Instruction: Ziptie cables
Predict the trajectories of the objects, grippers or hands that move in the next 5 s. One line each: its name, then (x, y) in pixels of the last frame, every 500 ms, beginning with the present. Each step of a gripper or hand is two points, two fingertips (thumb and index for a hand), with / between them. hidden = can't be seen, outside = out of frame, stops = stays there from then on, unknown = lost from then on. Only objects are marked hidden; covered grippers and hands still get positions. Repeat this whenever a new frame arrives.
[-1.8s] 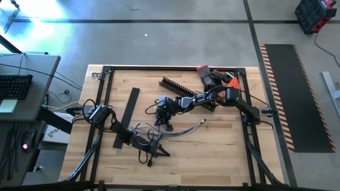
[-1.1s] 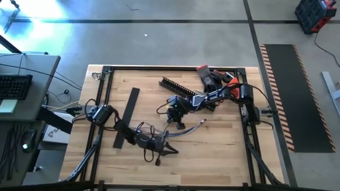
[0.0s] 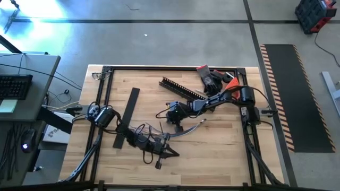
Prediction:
bundle of coloured wires: (167, 132) (167, 132) (169, 130) (172, 128) (174, 127) (173, 127) (168, 128) (158, 131) (155, 133) (157, 134) (157, 135)
black zip tie: (163, 135) (163, 136) (164, 133) (165, 128) (165, 124) (165, 124) (164, 126) (158, 136) (156, 141) stops
robot's left gripper: (179, 156)/(179, 156) (180, 156)/(180, 156) (181, 156)/(181, 156) (185, 152)/(185, 152) (184, 154)/(184, 154) (184, 154)/(184, 154) (181, 161)/(181, 161) (176, 167)/(176, 167) (175, 169)/(175, 169) (175, 164)/(175, 164) (175, 163)/(175, 163)
robot's right gripper: (168, 122)/(168, 122) (160, 125)/(160, 125) (164, 125)/(164, 125) (172, 117)/(172, 117) (177, 112)/(177, 112) (180, 127)/(179, 122) (177, 131)/(176, 129) (165, 131)/(165, 131) (165, 135)/(164, 133) (180, 133)/(178, 125) (186, 132)/(185, 128)

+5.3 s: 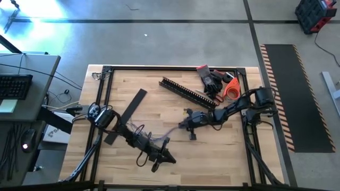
black zip tie: (155, 143) (156, 144) (159, 148) (160, 149) (162, 151) (165, 152) (171, 157) (185, 150) (182, 152) (178, 154) (175, 151)
robot's left gripper: (176, 162)/(176, 162) (177, 160)/(177, 160) (176, 162)/(176, 162) (176, 162)/(176, 162) (177, 161)/(177, 161) (176, 160)/(176, 162) (175, 158)/(174, 164) (164, 148)/(164, 154) (162, 134)/(164, 141) (162, 132)/(164, 138) (165, 133)/(165, 134)
robot's right gripper: (178, 127)/(178, 127) (175, 122)/(175, 120) (182, 147)/(179, 141) (175, 163)/(173, 158) (172, 161)/(171, 160) (176, 166)/(176, 166) (183, 170)/(183, 169) (194, 171)/(194, 171) (194, 172)/(194, 172) (192, 177)/(192, 177) (187, 174)/(187, 174)

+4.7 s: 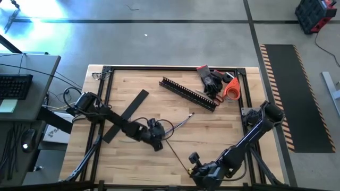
bundle of coloured wires: (159, 132) (161, 134) (163, 136) (164, 138) stops
black zip tie: (176, 155) (173, 147) (170, 139) (168, 131) (168, 131) (168, 132) stops
robot's left gripper: (162, 133)/(163, 134) (168, 134)/(168, 134) (170, 137)/(170, 137) (170, 140)/(170, 145) (174, 144)/(174, 149) (175, 147)/(175, 148) (174, 149)/(174, 149) (172, 151)/(172, 151) stops
robot's right gripper: (189, 176)/(189, 176) (185, 170)/(185, 170) (178, 156)/(178, 156) (175, 147)/(175, 147) (173, 149)/(173, 149) (172, 149)/(172, 149) (172, 151)/(172, 148) (169, 130)/(170, 124) (165, 120)/(166, 116) (163, 122)/(164, 118) (164, 122)/(164, 122)

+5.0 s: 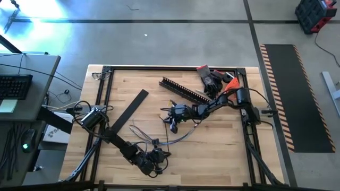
bundle of coloured wires: (164, 140) (164, 140) (164, 140) (164, 141) (164, 141) (164, 141) (164, 141) (164, 142) (165, 143) (165, 145) (165, 147)
black zip tie: (167, 134) (171, 142) (173, 144) (174, 147) (175, 147) (176, 147) (176, 147) (176, 147) (176, 148) (176, 149) (176, 151)
human hand: outside outside outside outside outside (287, 118)/(284, 122) (280, 100)/(278, 104) (282, 50)/(280, 54) (271, 22)/(271, 27) outside outside
robot's left gripper: (171, 153)/(171, 153) (170, 152)/(170, 152) (170, 152)/(170, 152) (171, 153)/(171, 153) (176, 153)/(176, 153) (178, 154)/(178, 154) (178, 155)/(178, 155) (178, 156)/(178, 156) (177, 156)/(177, 156) (177, 157)/(177, 157) (178, 160)/(178, 160)
robot's right gripper: (164, 122)/(164, 122) (161, 129)/(161, 129) (163, 133)/(163, 133) (176, 135)/(176, 135) (178, 141)/(178, 141) (177, 142)/(177, 142) (177, 143)/(177, 143) (176, 144)/(176, 144) (176, 146)/(176, 146) (176, 149)/(176, 149) (177, 151)/(177, 151)

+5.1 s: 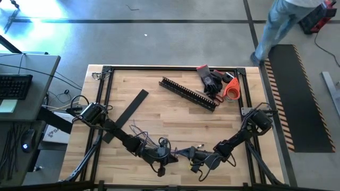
black zip tie: (176, 151) (175, 141) (175, 141) (176, 140) (175, 140) (175, 143) (174, 146) (174, 148) (173, 150) stops
robot's right gripper: (177, 152)/(177, 152) (176, 155)/(176, 155) (175, 133)/(175, 131) (177, 132)/(179, 124) (174, 140)/(175, 134) (175, 136)/(175, 136) (175, 135)/(175, 135) (172, 141)/(172, 141) (171, 144)/(171, 144) (171, 143)/(171, 143) (171, 141)/(171, 141)

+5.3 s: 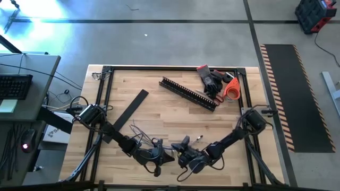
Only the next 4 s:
robot's left gripper: (175, 160)/(175, 160) (175, 160)/(175, 160) (175, 159)/(175, 159) (175, 157)/(175, 157) (175, 157)/(175, 157) (175, 158)/(175, 158) (175, 158)/(175, 158) (176, 157)/(176, 157) (171, 150)/(171, 150)

